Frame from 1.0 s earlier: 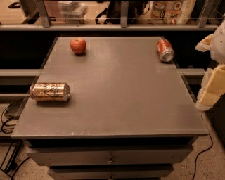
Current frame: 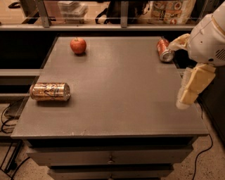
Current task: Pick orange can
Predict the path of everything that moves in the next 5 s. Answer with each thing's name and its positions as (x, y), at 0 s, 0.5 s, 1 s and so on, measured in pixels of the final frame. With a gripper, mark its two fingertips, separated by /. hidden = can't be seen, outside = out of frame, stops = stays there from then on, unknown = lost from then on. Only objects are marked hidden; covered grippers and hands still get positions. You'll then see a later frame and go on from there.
robot gripper: (181, 107)/(170, 47) (177, 107)/(165, 49) (162, 107)/(148, 52) (134, 105)/(120, 51) (119, 104)/(108, 51) (104, 104)/(100, 53) (83, 101)/(86, 55) (68, 101)/(73, 59) (57, 104)/(63, 64) (53, 105)/(58, 70) (53, 100)/(56, 75)

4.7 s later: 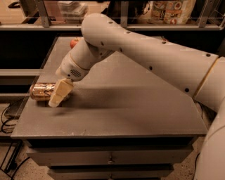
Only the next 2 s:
orange can: (50, 92) (50, 89) (54, 79) (61, 60) (70, 27)
robot gripper: (52, 105)/(57, 73) (53, 97)/(56, 76) (57, 86)/(60, 68) (65, 67)/(66, 48) (75, 37)/(75, 14)

